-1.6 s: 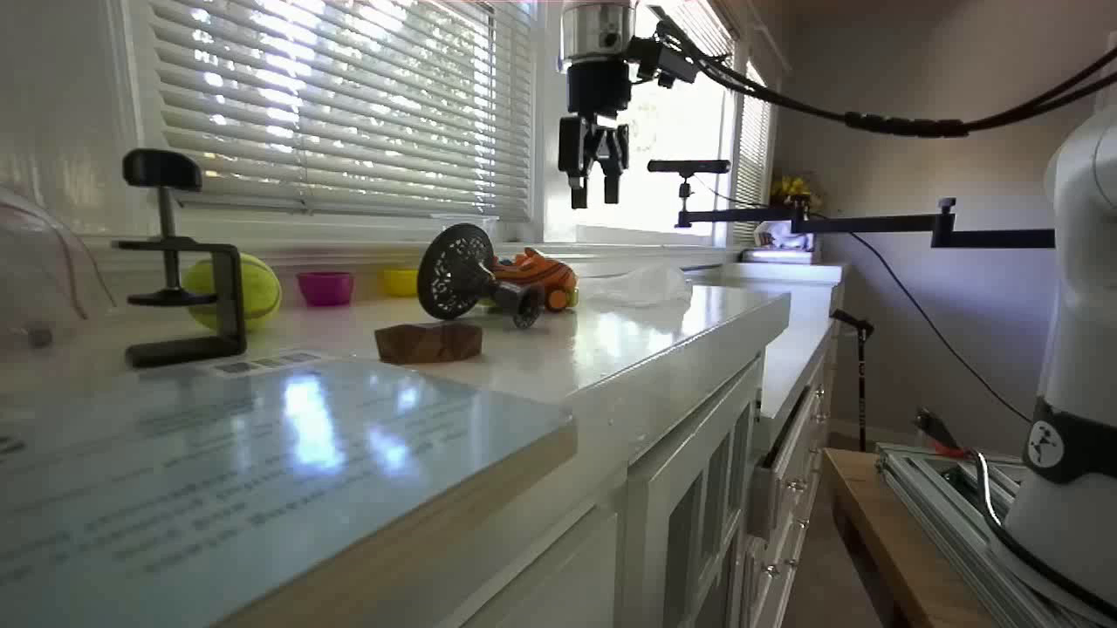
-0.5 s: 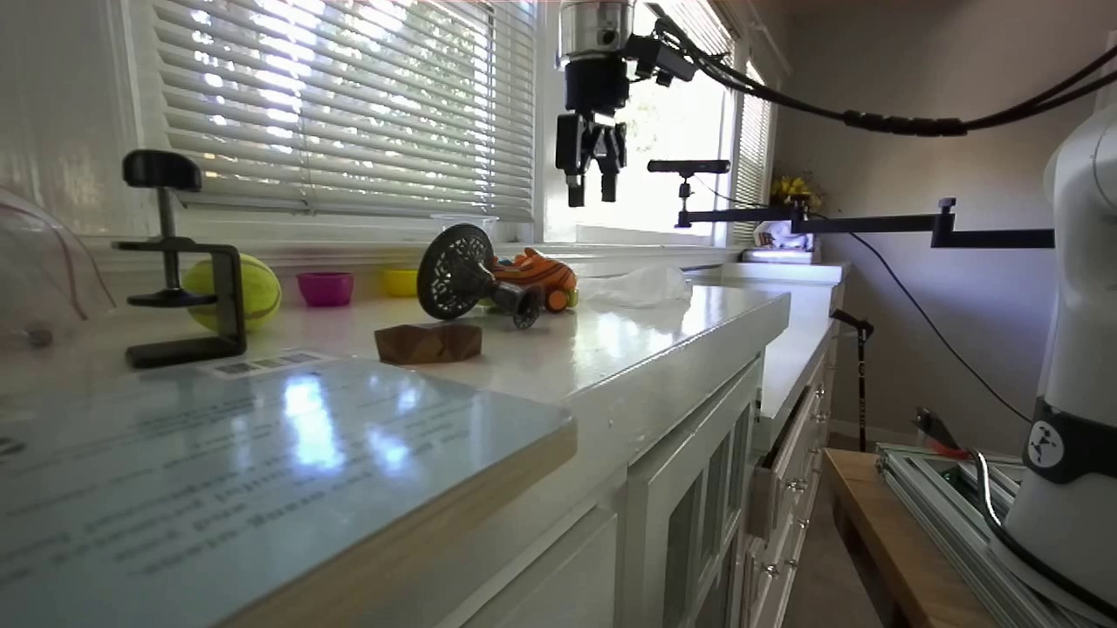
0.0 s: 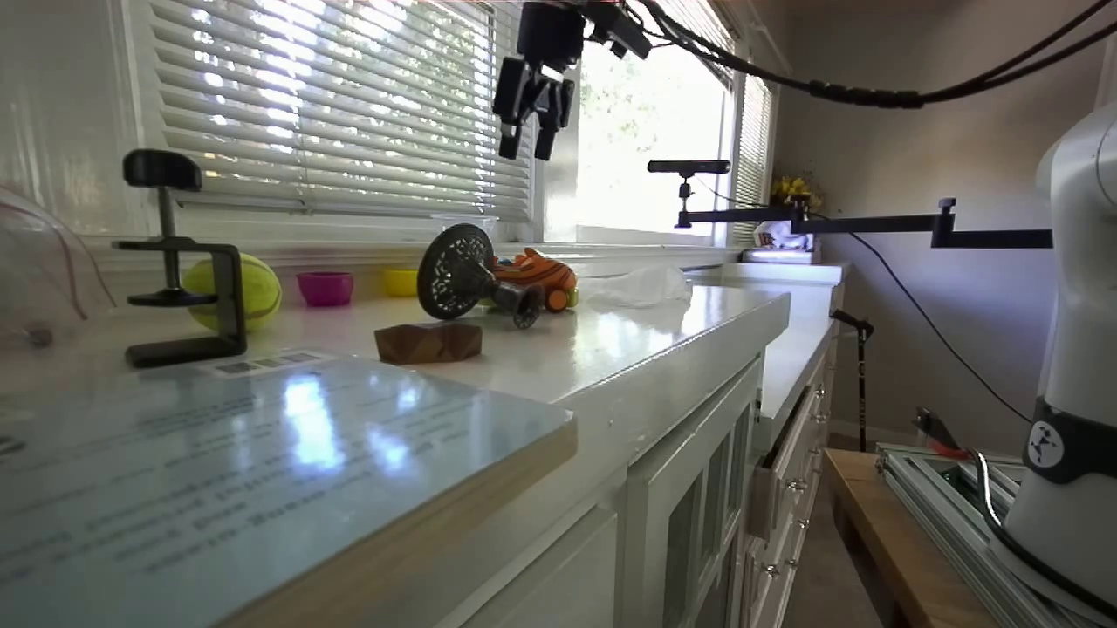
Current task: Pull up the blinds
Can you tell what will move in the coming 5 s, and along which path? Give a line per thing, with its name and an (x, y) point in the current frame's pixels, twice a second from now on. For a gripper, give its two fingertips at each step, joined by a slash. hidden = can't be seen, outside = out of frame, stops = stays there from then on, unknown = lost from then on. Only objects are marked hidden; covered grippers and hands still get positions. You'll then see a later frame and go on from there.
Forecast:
gripper: (543, 160)/(512, 160) (446, 78)/(409, 70) outside outside outside outside outside outside outside outside outside

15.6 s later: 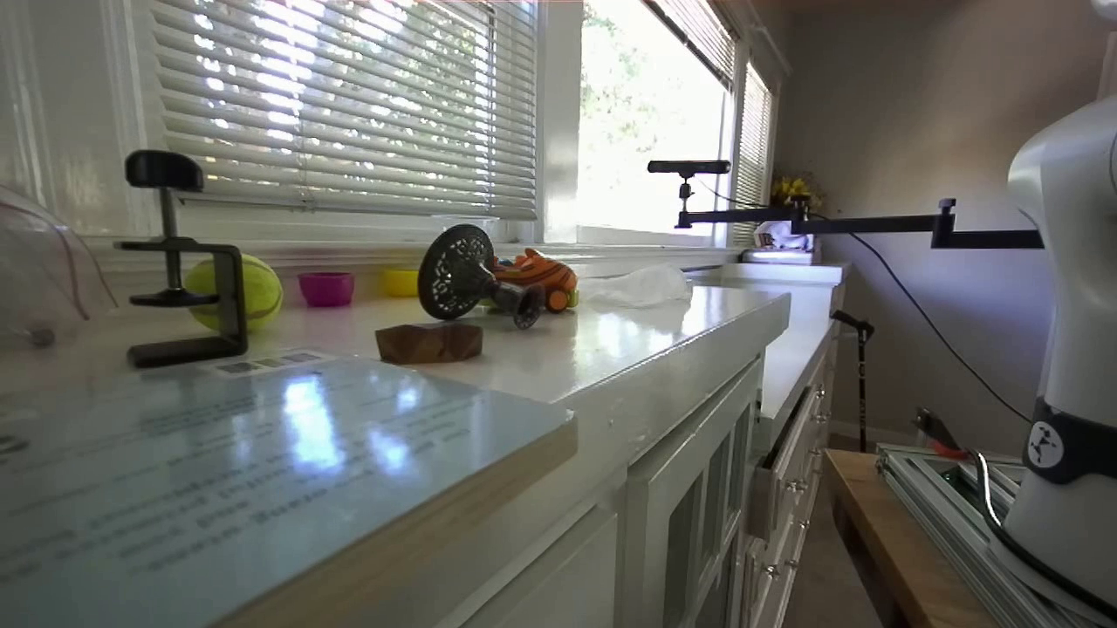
white window blinds: (347, 105) (347, 88) (379, 49) (487, 22) (496, 17) hidden hidden hidden hidden hidden hidden
white pull cord with tassels: hidden hidden hidden (319, 64) (321, 84) (330, 138) (339, 192) (354, 249) (354, 255) (350, 255) (344, 255)
gripper: outside outside outside (309, 20)/(307, 19) (315, 38)/(313, 37) (319, 66)/(318, 65) (339, 182)/(337, 181) (362, 297)/(359, 296) stops

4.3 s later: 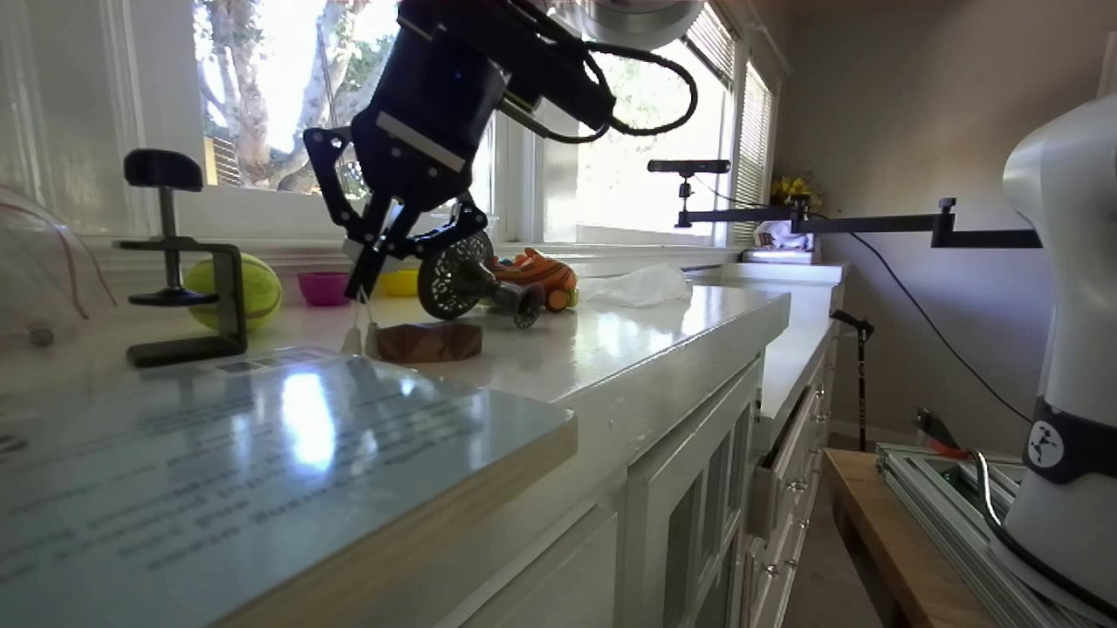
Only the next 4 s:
white pull cord with tassels: (353, 255) (346, 255) (340, 255) (325, 273) (322, 277) (320, 270) (316, 262) stops
gripper: (360, 299)/(358, 298) (359, 300)/(357, 300) (346, 300)/(343, 299) (314, 328)/(311, 327) (309, 349)/(306, 348) (354, 360)/(304, 342) (365, 315)/(237, 267) (367, 181)/(241, 135) (323, 33)/outside

